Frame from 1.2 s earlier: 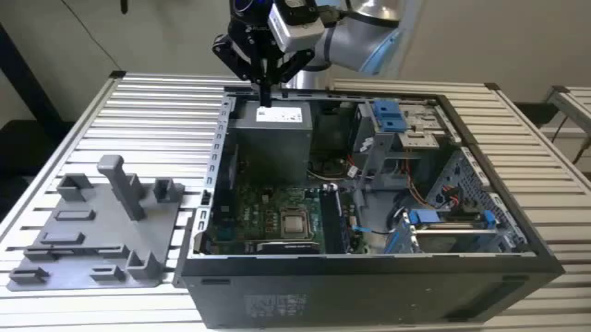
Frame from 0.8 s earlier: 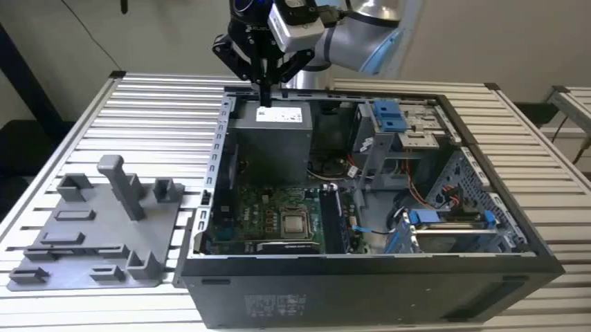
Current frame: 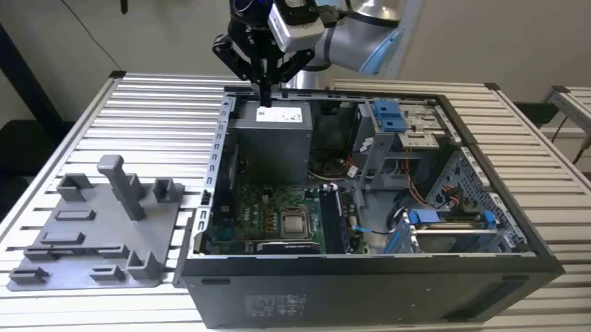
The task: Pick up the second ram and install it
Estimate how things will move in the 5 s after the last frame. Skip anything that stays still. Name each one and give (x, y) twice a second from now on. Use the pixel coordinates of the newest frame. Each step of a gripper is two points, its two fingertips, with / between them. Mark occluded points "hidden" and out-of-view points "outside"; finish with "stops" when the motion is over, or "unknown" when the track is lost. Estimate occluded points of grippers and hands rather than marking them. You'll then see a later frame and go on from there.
gripper: (266, 102)/(265, 102) (264, 102)/(263, 102) (257, 102)/(257, 102) (245, 103)/(245, 103) (234, 103)/(234, 103) (224, 104)/(223, 104) (216, 105)/(215, 105) (205, 105)/(205, 105) (193, 105)/(193, 105) (179, 106)/(179, 106) (165, 106)/(164, 106)

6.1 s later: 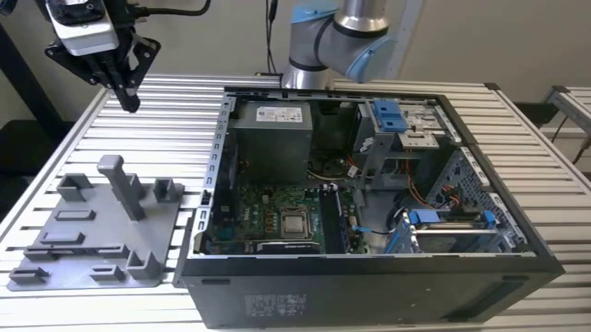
gripper: (133, 108)/(133, 108) (122, 109)/(122, 109) (113, 110)/(112, 110) (103, 110)/(102, 110) (92, 111)/(92, 111) (79, 112)/(79, 112) (69, 113)/(69, 113) (65, 113)/(65, 113) (64, 114)/(64, 114) (57, 119)/(56, 119) (51, 128)/(51, 128)

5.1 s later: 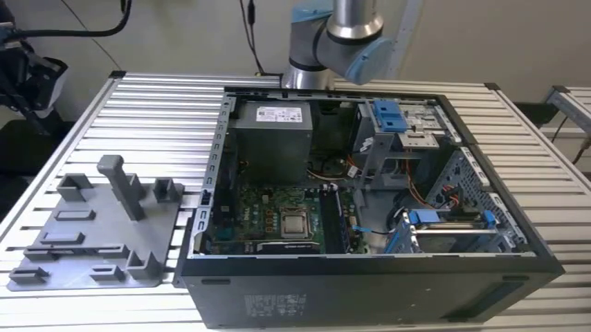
gripper: (49, 130)/(49, 130) (40, 140)/(40, 140) (32, 149)/(32, 149) (28, 159)/(27, 159) (23, 169)/(22, 169) (18, 171)/(17, 171) stops

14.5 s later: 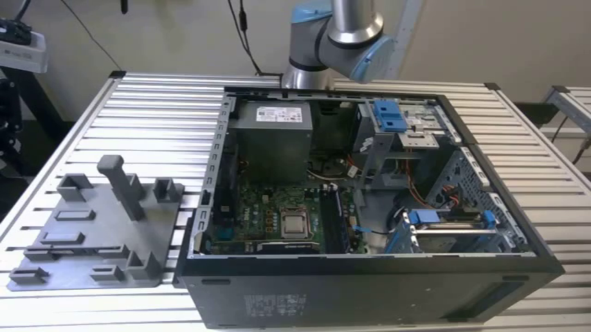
gripper: (19, 174)/(18, 175) (23, 168)/(13, 181) (25, 164)/(9, 185) (25, 164)/(10, 185) (29, 165)/(14, 186) (33, 169)/(18, 190) (37, 173)/(23, 195) (40, 178)/(27, 199) (44, 182)/(31, 203) (48, 187)/(35, 208) (51, 191)/(39, 212)

